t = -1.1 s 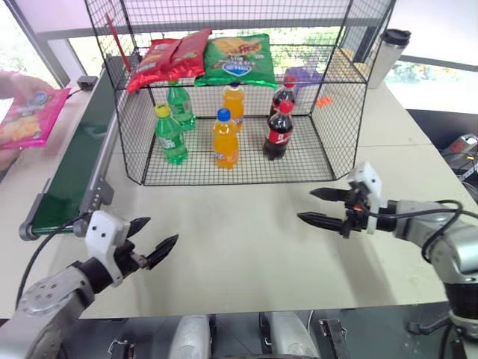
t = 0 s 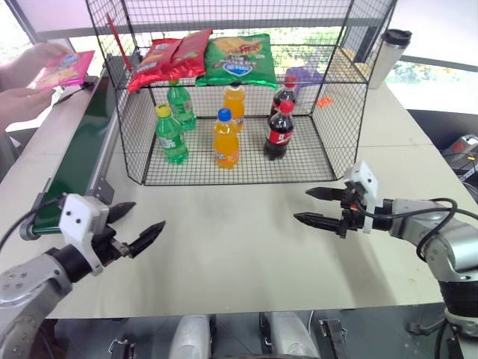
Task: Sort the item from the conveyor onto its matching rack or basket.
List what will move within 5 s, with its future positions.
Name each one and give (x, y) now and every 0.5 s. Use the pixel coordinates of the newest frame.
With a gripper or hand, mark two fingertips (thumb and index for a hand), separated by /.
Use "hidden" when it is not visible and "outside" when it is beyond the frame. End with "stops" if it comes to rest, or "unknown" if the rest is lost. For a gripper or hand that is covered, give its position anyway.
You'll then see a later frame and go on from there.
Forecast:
pink chip bag: (66, 70) (96, 61) (113, 74) (104, 92) (91, 115) (79, 139) (68, 171) (59, 194) (58, 200) (49, 192) (52, 134)
left gripper: (136, 203)/(166, 221) (110, 201)/(144, 218) (111, 206)/(145, 223) (97, 207)/(129, 225) (63, 205)/(77, 230) (29, 204)/(25, 234) (21, 208)/(15, 237) (26, 211)/(21, 236) (38, 217)/(34, 232) (46, 224)/(43, 230) outside
right gripper: (305, 191)/(294, 215) (291, 190)/(281, 213) (289, 189)/(278, 212) (283, 190)/(274, 215) (273, 187)/(268, 214) (264, 184)/(263, 214) (266, 182)/(264, 211) (269, 180)/(266, 209) (270, 181)/(267, 210) (270, 181)/(266, 209) (266, 157)/(265, 183)
hand on the left: (42, 90)/(56, 89) (82, 77)/(80, 76) (88, 79)/(90, 85) outside outside outside outside outside outside outside outside
hand on the right: (61, 60)/(73, 52) (88, 42)/(98, 40) (101, 40)/(110, 36) outside outside outside outside outside outside outside outside

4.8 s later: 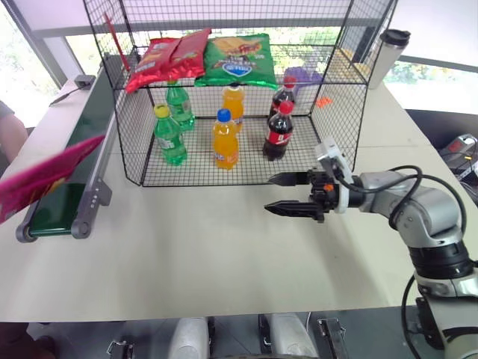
pink chip bag: (36, 181) (77, 64) (147, 58) (190, 73) (210, 97) (226, 108) (344, 34) (309, 39) (302, 54) (299, 57) (303, 59)
left gripper: outside outside (122, 85)/(128, 87) (138, 102)/(145, 105) (156, 116)/(162, 120) (151, 93)/(167, 129) (110, 108)/(131, 141) (138, 115)/(161, 149) (143, 120)/(168, 152) (143, 128)/(169, 156) (146, 137)/(172, 163)
right gripper: (267, 179)/(264, 206) (265, 123)/(266, 149) (272, 99)/(278, 130) (280, 84)/(284, 114) (274, 95)/(274, 110) (264, 109)/(262, 113) (358, 39)/(357, 41) (329, 40)/(326, 47) (307, 50)/(306, 58) (319, 26)/(308, 80) (317, 47)/(303, 103)

